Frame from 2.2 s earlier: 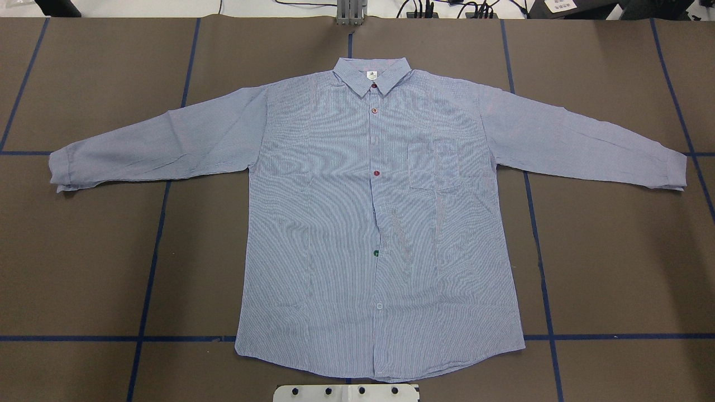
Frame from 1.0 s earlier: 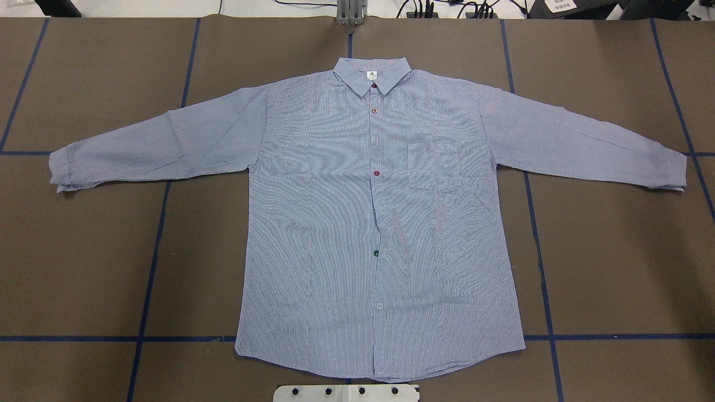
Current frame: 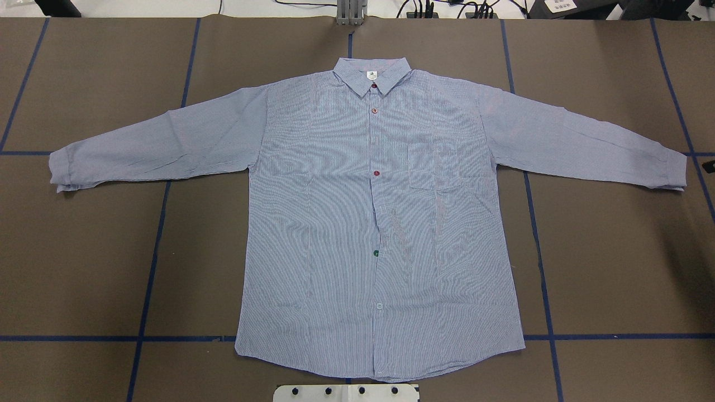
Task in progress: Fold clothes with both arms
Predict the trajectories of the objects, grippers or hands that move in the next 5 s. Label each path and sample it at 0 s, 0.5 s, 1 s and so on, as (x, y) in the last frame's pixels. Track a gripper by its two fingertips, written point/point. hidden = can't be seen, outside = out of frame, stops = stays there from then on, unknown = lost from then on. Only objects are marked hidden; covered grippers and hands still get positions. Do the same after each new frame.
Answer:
blue striped shirt: (374, 209) (374, 209) (374, 209) (374, 209) (374, 209) (374, 209) (374, 209) (374, 209) (371, 209) (368, 209) (360, 212)
robot's right gripper: (703, 169)/outside (694, 187)/outside (679, 186)/(698, 159) (667, 182)/(685, 156) (668, 185)/(686, 161) (669, 193)/(685, 169) (670, 186)/(677, 175) (670, 180)/(670, 179) (650, 150)/(651, 150) (568, 100)/(568, 100) (445, 79)/(445, 79)

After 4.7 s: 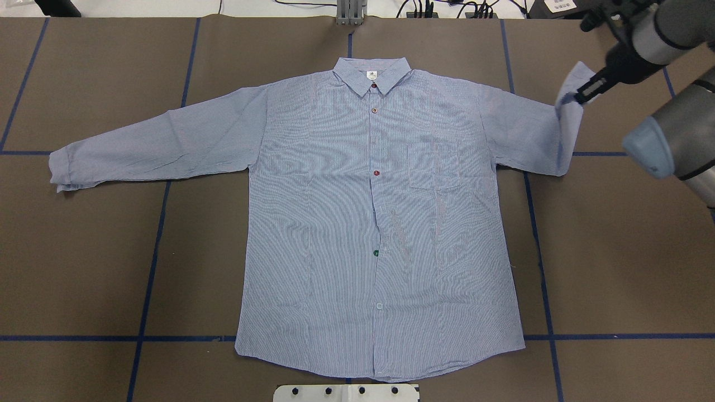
blue striped shirt: (366, 209) (357, 213) stops
robot's right gripper: (525, 97)/(525, 97) (413, 76)/(413, 76) (345, 95)/(345, 95) (291, 101)/(309, 96) (279, 104)/(321, 95) (308, 105)/(347, 106) (319, 121)/(355, 128) (322, 134)/(353, 139) (324, 131)/(340, 134) (311, 128)/(319, 130) (276, 143)/(304, 145)

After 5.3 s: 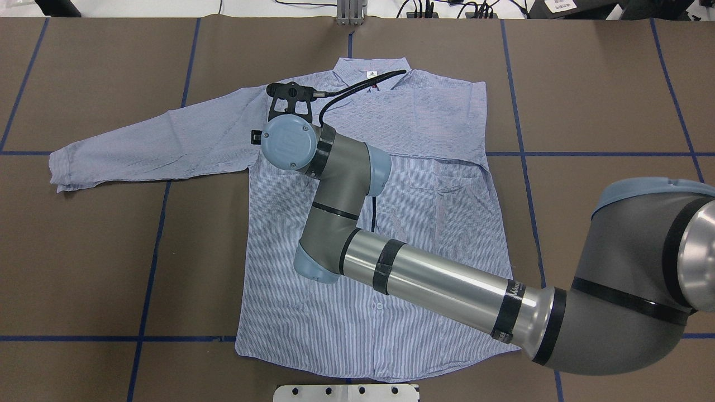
robot's left gripper: outside outside outside outside (6, 142)/(41, 146) (33, 160)/(66, 161) (44, 167)/(75, 167) (50, 171)/(79, 172) (59, 176)/(83, 176) (72, 177)/(74, 177) (91, 173)/(92, 173)
robot's right gripper: (269, 138)/(309, 141) (297, 128)/(340, 130) (403, 125)/(448, 121) (538, 122)/(584, 109) (682, 129)/outside outside stops

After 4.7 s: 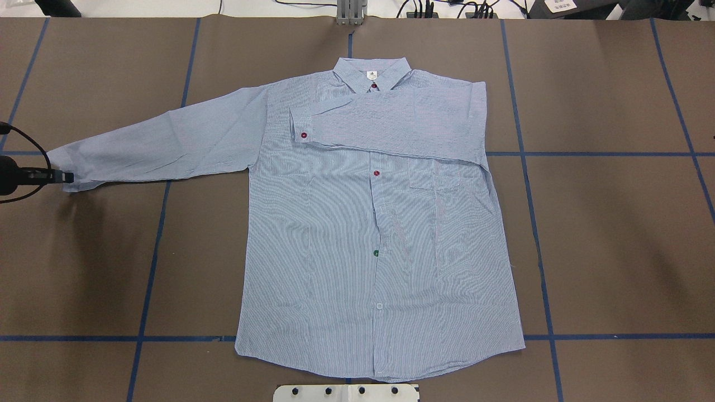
blue striped shirt: (353, 216) (358, 217) (366, 218) (374, 222) stops
robot's left gripper: (76, 178)/(77, 178) (105, 162)/(107, 162) (189, 113)/(191, 113) (283, 82)/(285, 82) (346, 56)/(348, 55) (376, 65)/(378, 64) (404, 108)/(422, 99) (424, 127)/(468, 105) (400, 144)/(446, 130) (349, 136)/(398, 133) (314, 133)/(363, 134)
robot's right gripper: outside outside outside outside outside outside outside outside (680, 130)/outside (552, 111)/(590, 107) (459, 105)/(492, 106)

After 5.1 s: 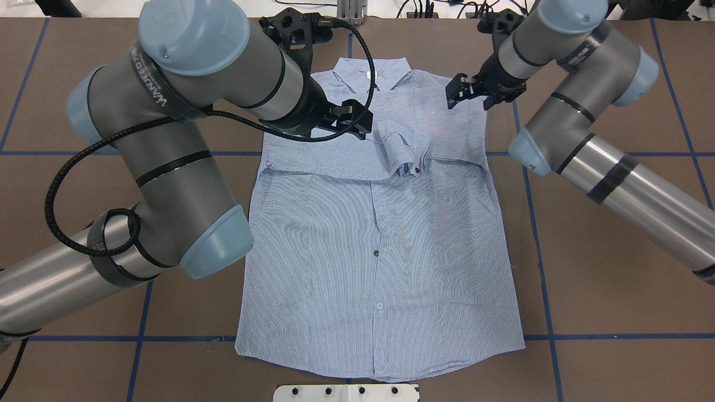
robot's left gripper: (313, 133)/(363, 134) (312, 132)/(363, 134) (312, 132)/(363, 133) (312, 131)/(363, 133) (311, 132)/(361, 133) (308, 134)/(357, 136) (306, 136)/(355, 137) (293, 142)/(341, 144) (247, 165)/(293, 169) (211, 206)/(256, 211) (206, 268)/(249, 270)
robot's right gripper: (450, 107)/(483, 108) (418, 125)/(443, 126) (413, 137)/(433, 138) (420, 138)/(426, 139) (434, 127)/(434, 127) (446, 121)/(446, 121) (457, 127)/(457, 127) (444, 128)/(460, 129) (452, 158)/(493, 164) (479, 231)/(523, 239) (483, 283)/(528, 293)

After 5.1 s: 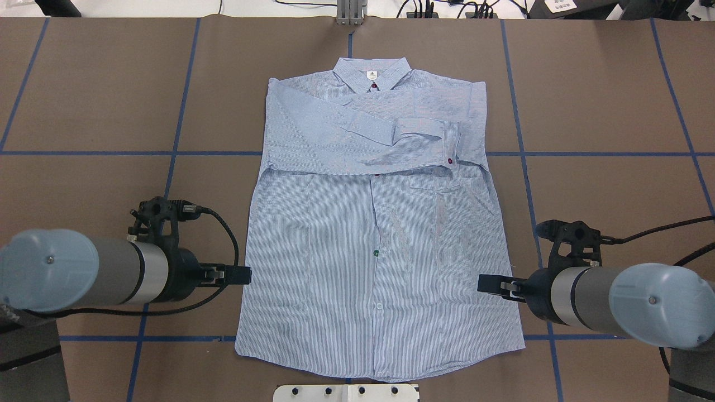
robot's left gripper: (207, 277)/(250, 278) (214, 309)/(255, 310) (221, 324)/(256, 325) (234, 333)/(263, 334) (236, 333)/(263, 334) (236, 334)/(261, 335) (237, 338)/(261, 339) (238, 340)/(257, 341) (239, 340)/(253, 340) (244, 340)/(246, 340) (247, 341)/(247, 341)
robot's right gripper: (482, 287)/(527, 296) (479, 294)/(524, 304) (479, 294)/(525, 304) (481, 295)/(526, 304) (482, 296)/(528, 305) (482, 296)/(528, 305) (482, 296)/(528, 305) (482, 297)/(528, 306) (483, 297)/(529, 306) (487, 301)/(533, 310) (508, 313)/(551, 321)

